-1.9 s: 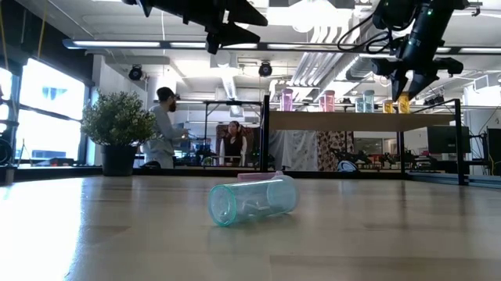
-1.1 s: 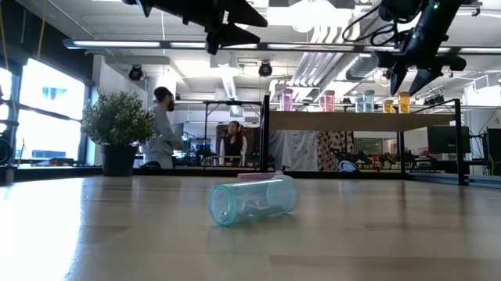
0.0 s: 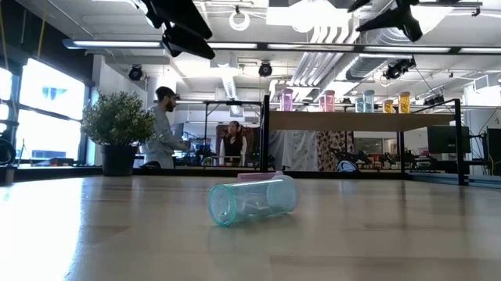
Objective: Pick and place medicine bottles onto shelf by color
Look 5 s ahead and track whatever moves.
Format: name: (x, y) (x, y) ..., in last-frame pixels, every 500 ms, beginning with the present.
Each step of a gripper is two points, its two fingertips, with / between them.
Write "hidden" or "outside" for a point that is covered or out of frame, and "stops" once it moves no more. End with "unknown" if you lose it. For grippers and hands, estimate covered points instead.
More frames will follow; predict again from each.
purple medicine bottle: (260, 180) (260, 180) (260, 180) (260, 179) (261, 179) (289, 74) hidden hidden hidden (301, 2) (306, 11)
robot's left gripper: (213, 58)/(210, 41) (231, 94)/(228, 81) (248, 159)/(251, 156) (250, 188)/(254, 190) (252, 188)/(253, 189) (285, 111)/(287, 105) (309, 4)/outside outside outside outside (299, 35)/(306, 12)
robot's right gripper: (348, 14)/(355, 31) outside/(336, 18) outside/(333, 12) outside/(331, 16) outside/(331, 16) outside/(324, 3) outside outside outside outside (304, 1)/(306, 11)

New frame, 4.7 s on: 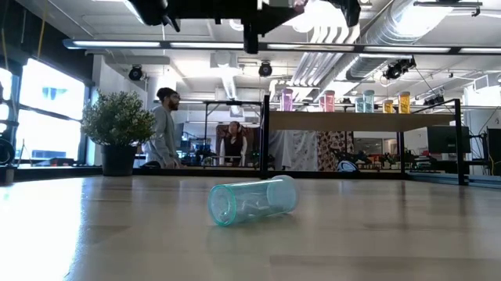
purple medicine bottle: (301, 2) (310, 17) (308, 41) (300, 63) (293, 85) (290, 95) stops
robot's left gripper: (305, 10)/outside (296, 40)/(303, 17) (269, 46)/(276, 28) (257, 41)/(264, 24) stops
robot's right gripper: outside (305, 13)/(308, 21) (302, 31)/(306, 36) (288, 71)/(291, 74) (285, 84)/(289, 86) (284, 89)/(288, 90) (284, 90)/(289, 92) (285, 90)/(290, 92) (285, 90)/(291, 92) (284, 89)/(290, 91) (283, 83)/(289, 84)

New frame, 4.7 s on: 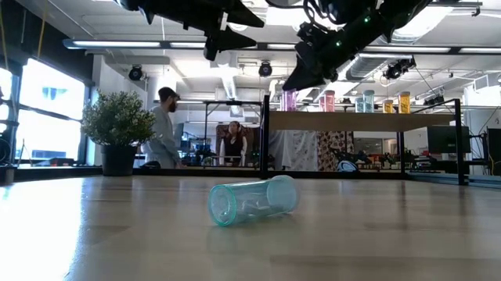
robot's left gripper: (256, 44)/(263, 27) (256, 44)/(263, 27) (254, 45)/(261, 29) (243, 38)/(246, 20) (241, 33)/(243, 12) (241, 15)/outside (241, 14)/outside (241, 18)/outside stops
robot's right gripper: (284, 89)/(290, 91) (282, 76)/(288, 78) (295, 46)/(300, 52) (349, 22)/(355, 35) outside/(495, 2) outside outside outside outside outside outside

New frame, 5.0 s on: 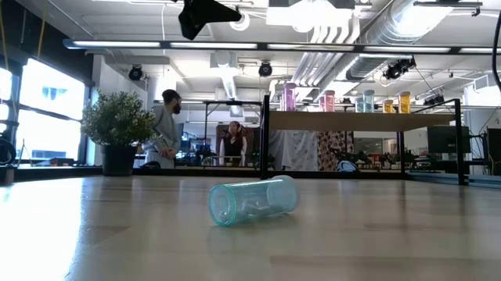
pink medicine bottle: hidden hidden (366, 61) (357, 67) (345, 76) (342, 84) (340, 91) (338, 97) stops
robot's left gripper: (240, 18)/outside (241, 18)/outside (240, 34)/(244, 15) (239, 39)/(244, 22) stops
robot's right gripper: outside outside (402, 49)/(402, 60) (352, 54)/(354, 59) (346, 69)/(348, 73) (339, 84)/(340, 87) (338, 89)/(340, 92) (339, 91)/(340, 93) (336, 89)/(338, 93) (336, 84)/(339, 88) (339, 67)/(344, 72)

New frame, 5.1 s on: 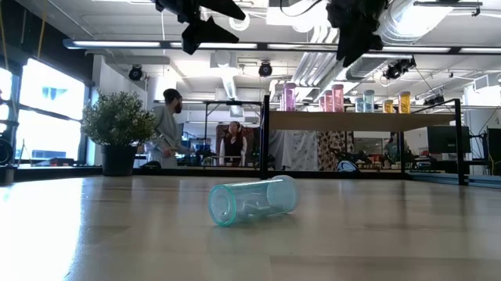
teal medicine bottle: (253, 201) (253, 201) (253, 201) (253, 201) (253, 201) (253, 201) (253, 201) (261, 201) (258, 197) (276, 151) (318, 64)
robot's left gripper: (238, 41)/(244, 20) (244, 35)/(249, 4) (246, 69)/(256, 31) (235, 130)/(252, 99) (241, 173)/(262, 147) (246, 174)/(269, 146) (243, 179)/(266, 155) (244, 220)/(271, 224) (236, 226)/(246, 235) (266, 174)/(275, 171) (314, 82)/(322, 70)
robot's right gripper: (339, 60)/(345, 67) (347, 37)/(354, 48) (370, 19)/(378, 31) (382, 9)/(391, 23) (377, 13)/(387, 26) (375, 15)/(384, 27) (374, 15)/(384, 27) (373, 14)/(383, 26) (373, 14)/(382, 26) outside/(363, 10) outside

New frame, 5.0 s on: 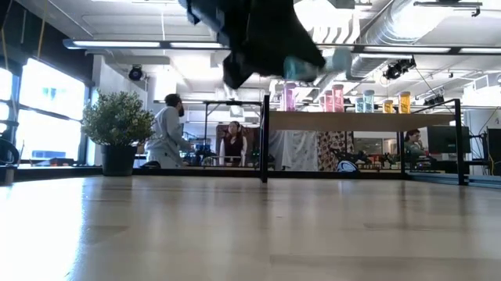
teal medicine bottle: (318, 64) (331, 21) hidden hidden hidden hidden hidden hidden (348, 11) (375, 43) (381, 76)
robot's left gripper: (314, 82)/(322, 70) (326, 23)/(331, 8) outside outside outside outside outside outside (302, 17)/outside (283, 24)/(293, 8) (276, 33)/(285, 19)
robot's right gripper: outside outside outside outside outside outside outside outside outside/(347, 6) (380, 34)/(386, 36) (374, 72)/(381, 75)

